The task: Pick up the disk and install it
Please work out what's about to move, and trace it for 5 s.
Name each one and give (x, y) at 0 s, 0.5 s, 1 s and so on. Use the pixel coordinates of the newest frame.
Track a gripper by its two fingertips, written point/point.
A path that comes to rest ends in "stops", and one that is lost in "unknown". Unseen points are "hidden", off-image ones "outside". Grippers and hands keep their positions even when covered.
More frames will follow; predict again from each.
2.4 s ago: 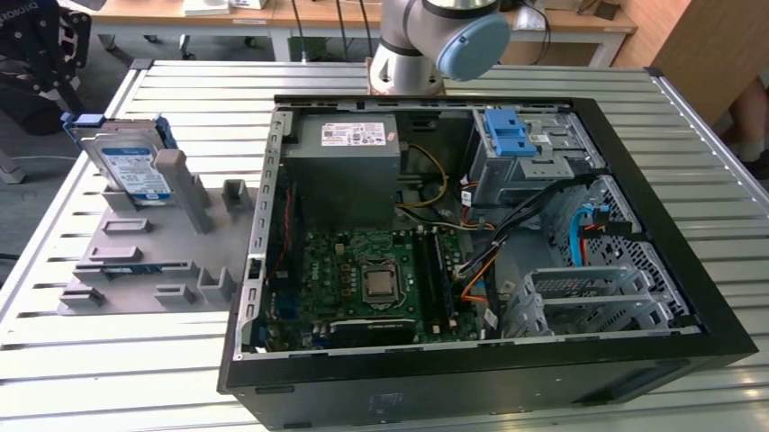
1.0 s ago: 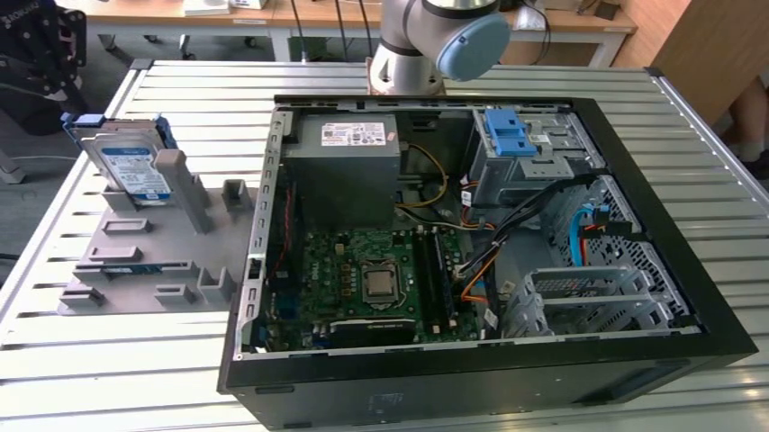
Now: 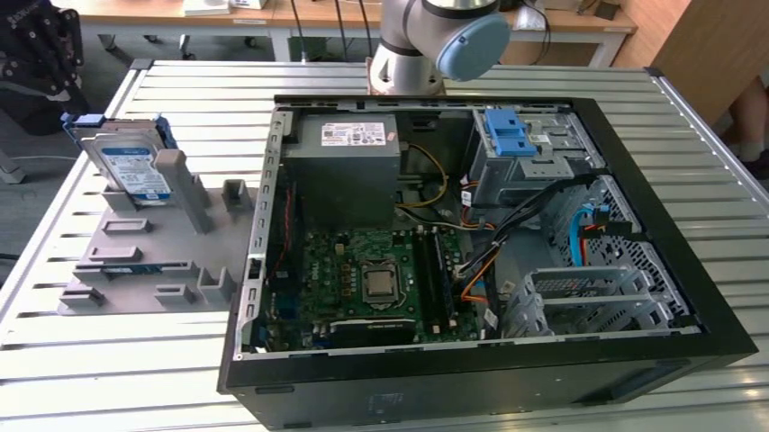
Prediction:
gripper: (85, 118)/(85, 119) (88, 114)/(82, 123) (91, 109)/(78, 128) (96, 106)/(76, 134) (100, 108)/(78, 141) (101, 109)/(79, 141) (102, 110)/(81, 142) (101, 112)/(80, 144) (101, 115)/(82, 147) (103, 119)/(86, 148) (104, 121)/(87, 149)

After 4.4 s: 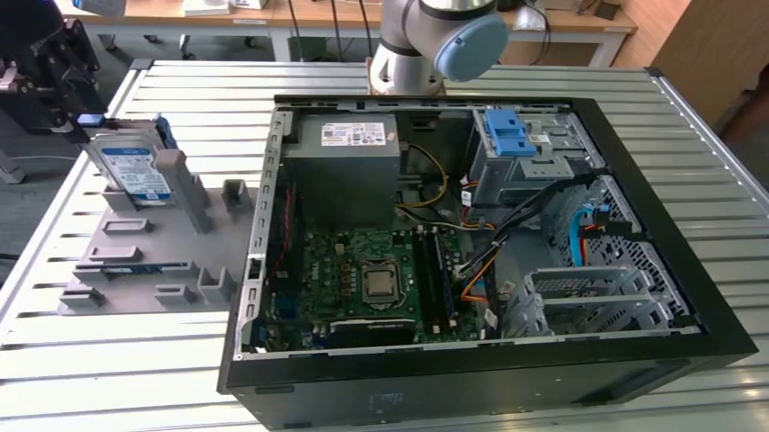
gripper: (103, 117)/(84, 148) (104, 121)/(87, 149) (105, 122)/(89, 149) (106, 126)/(90, 153) (107, 129)/(91, 156) (109, 131)/(93, 158) (110, 133)/(95, 160) (111, 134)/(96, 161) stops

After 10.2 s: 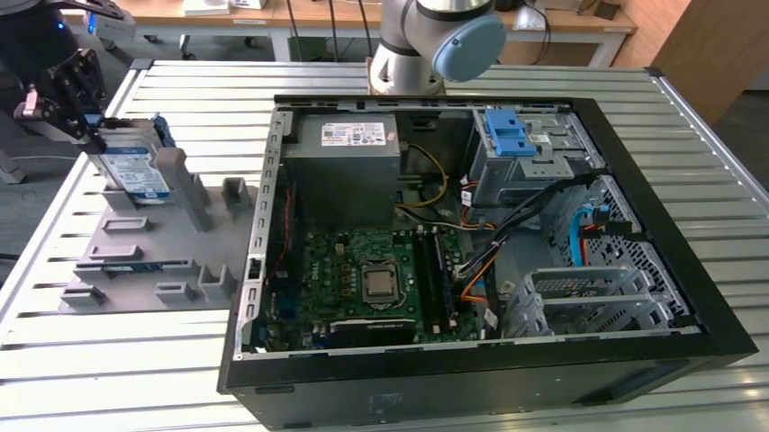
gripper: (109, 144)/(101, 158) (109, 144)/(101, 158) (109, 143)/(101, 157) (107, 140)/(99, 154) (104, 137)/(96, 150) (103, 134)/(94, 148) stops

